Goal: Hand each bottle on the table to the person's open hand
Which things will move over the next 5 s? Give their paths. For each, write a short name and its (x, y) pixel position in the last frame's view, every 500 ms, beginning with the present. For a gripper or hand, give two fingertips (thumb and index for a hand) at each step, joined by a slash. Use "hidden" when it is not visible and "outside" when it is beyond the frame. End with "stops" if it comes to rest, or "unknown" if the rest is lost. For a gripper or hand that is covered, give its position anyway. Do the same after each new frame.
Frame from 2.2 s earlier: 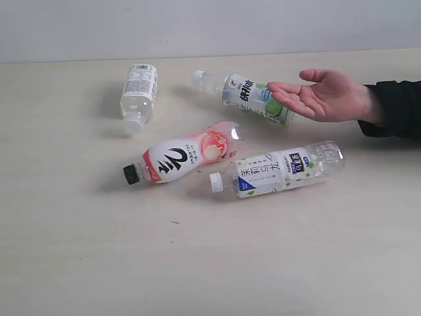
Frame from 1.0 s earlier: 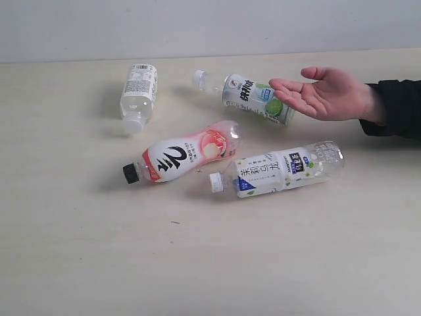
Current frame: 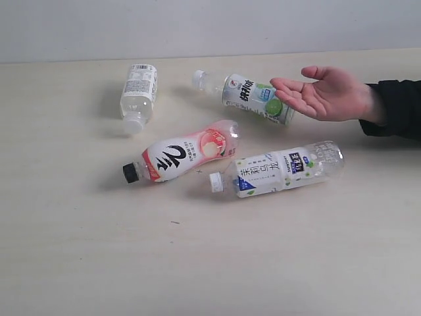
pink peach-label bottle with black cap: (184, 151) (183, 151) (183, 151) (183, 151) (184, 153) (183, 153) (194, 127) (247, 91) (337, 66) (333, 72) (328, 78)
robot's left gripper: outside (70, 55)/(71, 55) (173, 83)/(201, 112) (182, 119)/(202, 150) (179, 143)/(197, 173) (181, 150)/(193, 172) (166, 113)/(187, 134) (252, 93)/(292, 95) (318, 73)/(357, 55) (310, 83)/(341, 65) (305, 90)/(335, 71)

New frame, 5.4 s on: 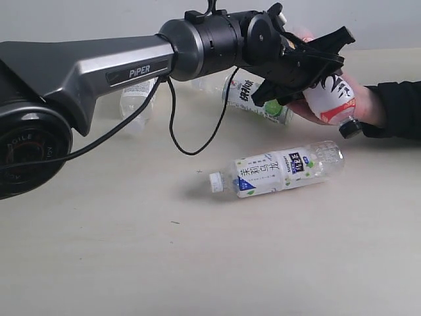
pink peach-label bottle with black cap: (324, 83) (318, 84) (317, 82) (326, 75) (342, 65) (359, 56) hidden hidden hidden hidden hidden
person's hand: (308, 68)/(278, 88) (307, 68)/(274, 91) (308, 67)/(271, 92) (319, 60)/(282, 81) (335, 50)/(303, 63) (352, 41)/(324, 45) outside outside outside outside outside
robot's left gripper: (305, 92)/(337, 70) (299, 99)/(342, 70) (295, 92)/(343, 67) (294, 85)/(348, 63) (294, 78)/(305, 77) (254, 78)/(254, 78) (162, 86)/(162, 86) (117, 123)/(117, 123) (103, 111)/(103, 111) (85, 110)/(85, 110) (74, 116)/(75, 117)

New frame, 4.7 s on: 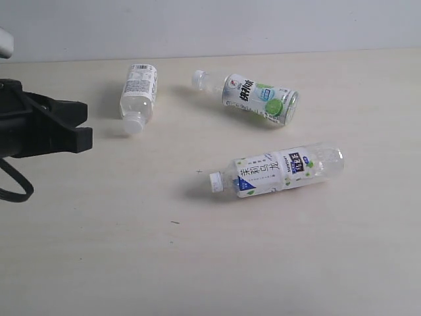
clear bottle with white barcode label: (139, 97) (139, 97) (139, 97) (139, 97) (139, 97) (139, 97) (139, 97) (139, 97) (137, 97) (133, 74) (178, 61)
person's hand: outside outside (389, 36)/(374, 35) (342, 47)/(316, 58) (303, 57)/(266, 78) (304, 54)/(268, 76) (306, 50)/(271, 73) (305, 51)/(269, 75) (305, 54)/(268, 77) stops
robot's left gripper: (83, 111)/(83, 112) (74, 125)/(74, 125) (73, 130)/(73, 130) (86, 78)/(87, 78) (104, 3)/(127, 2) (124, 43)/(165, 42) (115, 83)/(152, 83) (116, 83)/(153, 82) (124, 90)/(152, 91) (114, 73)/(145, 74) (147, 35)/(187, 41)

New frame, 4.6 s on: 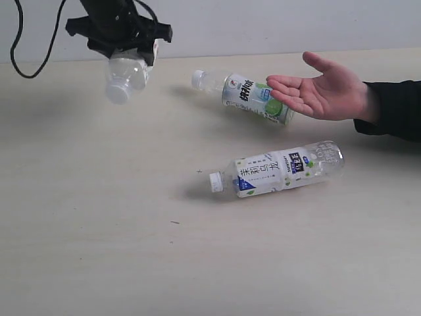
clear bottle with white barcode label: (132, 65) (195, 60) (253, 62) (303, 76) (314, 77) (312, 76) (312, 77) (318, 77) (327, 77) (335, 76) hidden
person's hand: (305, 55)/(268, 78) (304, 55)/(268, 79) (304, 56)/(268, 79) (304, 56)/(268, 80) (305, 56)/(268, 80) (305, 56)/(269, 81) (306, 57)/(270, 82) (315, 57)/(275, 79) (326, 57)/(282, 74) (338, 57)/(289, 69) outside
robot's left gripper: (119, 60)/(151, 62) (156, 32)/(198, 38) (259, 30)/(310, 24) (312, 82)/(348, 60) (289, 79)/(320, 58) (289, 78)/(321, 56) (290, 80)/(321, 59) (285, 83)/(328, 53) (279, 61)/(325, 26) (277, 31)/(288, 28) (224, 65)/(225, 65)

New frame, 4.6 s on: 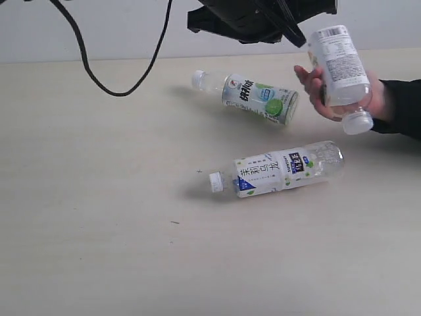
person's hand: (345, 57)/(295, 68) outside outside outside outside outside (301, 67)/(273, 74) (302, 73)/(269, 80) (303, 72)/(270, 78) (303, 72)/(270, 81) (303, 74)/(270, 83)
robot's left gripper: (273, 37)/(275, 37) (203, 75)/(203, 76) (134, 131)/(135, 131) (44, 120)/(44, 120) outside outside stops
robot's right gripper: outside outside outside outside outside outside outside (395, 51)/(395, 51) (281, 136)/(280, 90) (278, 176)/(272, 130) (277, 190)/(271, 146)

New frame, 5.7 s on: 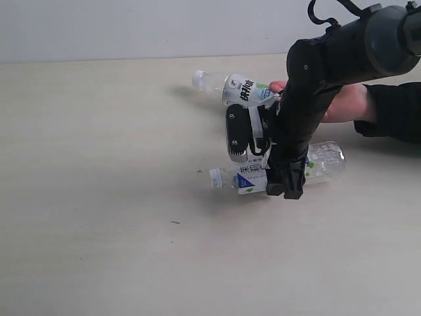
oolong tea bottle with white and blue label: (281, 169) (291, 140) (311, 104) (330, 69) (350, 33) (333, 71) (329, 80) (329, 81) (328, 82) (327, 80) (352, 87)
person's hand: (303, 75)/(270, 85) (303, 75)/(272, 84) (303, 76)/(272, 84) (302, 77)/(273, 84) (302, 78)/(273, 84) (303, 77)/(272, 85) (304, 75)/(274, 83) (306, 73)/(275, 81) (307, 72)/(276, 80) (309, 71)/(278, 79) (335, 74)/(307, 84)
robot's right gripper: (276, 192)/(271, 157) (278, 167)/(279, 130) (282, 42)/(324, 18) (316, 31)/(363, 15) (307, 31)/(353, 17) (297, 67)/(337, 53) (301, 76)/(340, 65) (302, 76)/(341, 64) (300, 75)/(346, 60) (316, 12)/outside outside

